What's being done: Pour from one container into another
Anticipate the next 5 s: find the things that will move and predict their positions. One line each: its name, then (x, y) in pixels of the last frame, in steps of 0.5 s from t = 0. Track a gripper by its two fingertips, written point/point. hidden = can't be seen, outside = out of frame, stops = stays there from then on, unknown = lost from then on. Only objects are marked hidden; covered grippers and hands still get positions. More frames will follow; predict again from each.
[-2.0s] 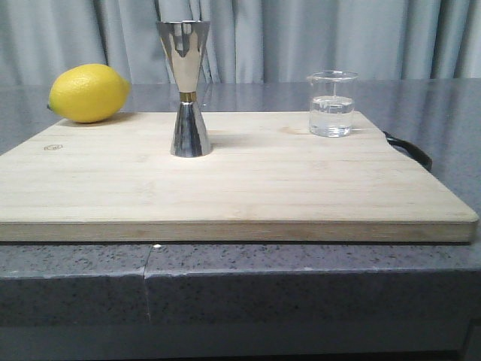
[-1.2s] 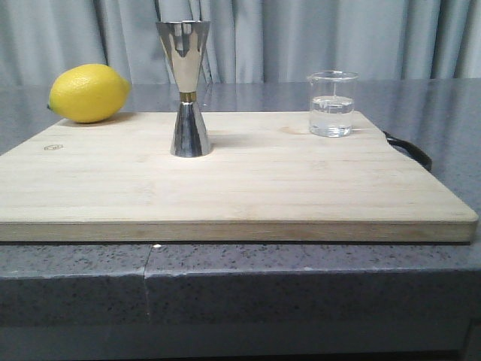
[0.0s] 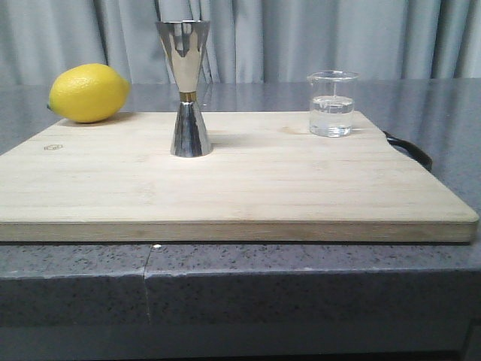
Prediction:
steel double-cone jigger: (186, 88) (186, 88) (186, 88) (186, 88) (186, 88) (186, 88) (186, 88) (187, 86) (189, 75) (190, 58) (191, 51)
robot's left gripper: outside outside outside (8, 32)/(34, 33) (101, 74)/(149, 82) (161, 79)/(208, 82) (190, 87)/(234, 90) (196, 87)/(218, 89) (202, 86)/(216, 87) (202, 51)/(217, 50) (206, 50)/(221, 49)
robot's right gripper: outside outside outside outside (418, 71)/(466, 68) (380, 92)/(424, 86) (374, 73)/(417, 67) (360, 103)/(401, 96) (330, 101)/(369, 93) (316, 103)/(354, 96) (296, 104)/(332, 97)

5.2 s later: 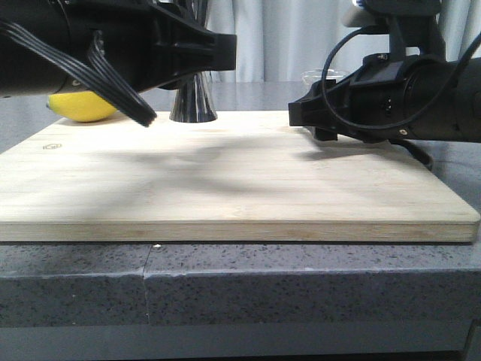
steel double-cone jigger: (191, 53) (191, 54) (204, 54) (217, 54) (229, 54) stops
small clear glass beaker: (326, 104) (313, 92) hidden hidden hidden hidden hidden hidden hidden hidden hidden
robot's left gripper: (207, 51)/(221, 50) (207, 53)/(221, 52) (222, 54)/(236, 53) (236, 53)/(250, 52) (248, 53)/(262, 53) stops
robot's right gripper: (297, 110)/(329, 104) (287, 102)/(314, 94) outside outside outside outside outside outside outside outside outside

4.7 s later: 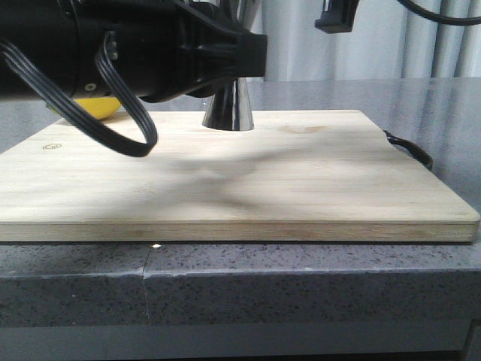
steel double-cone jigger: (232, 55) (232, 55) (232, 55) (231, 53) (231, 53) (224, 51) (216, 50) (212, 49) (208, 48) (197, 46) (160, 48)
robot's left gripper: (252, 54)/(265, 53) (252, 54)/(265, 54) (252, 54)/(265, 54) (251, 53)/(264, 52) (251, 53)/(264, 52) (232, 52)/(244, 51) (232, 52)/(244, 51) (232, 51)/(244, 50) (232, 50)/(244, 49) (225, 49)/(237, 49) (173, 56)/(184, 55)
robot's right gripper: outside outside outside outside outside (296, 94)/(322, 87) (307, 104)/(332, 99) (298, 112)/(322, 105) (294, 115)/(324, 105) (289, 74)/(327, 65) outside

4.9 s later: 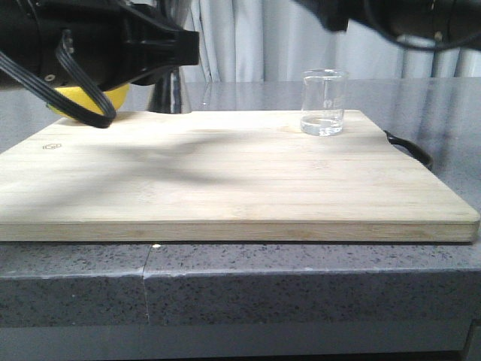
steel double-cone jigger: (168, 43) (128, 70) (117, 85) (116, 90) stops
robot's left gripper: (187, 51)/(198, 50) (141, 78)/(151, 77) (136, 96)/(147, 95) (136, 96)/(147, 96) (138, 101)/(157, 100) (121, 108)/(164, 106) (90, 110)/(135, 108) outside/(23, 10) outside outside outside

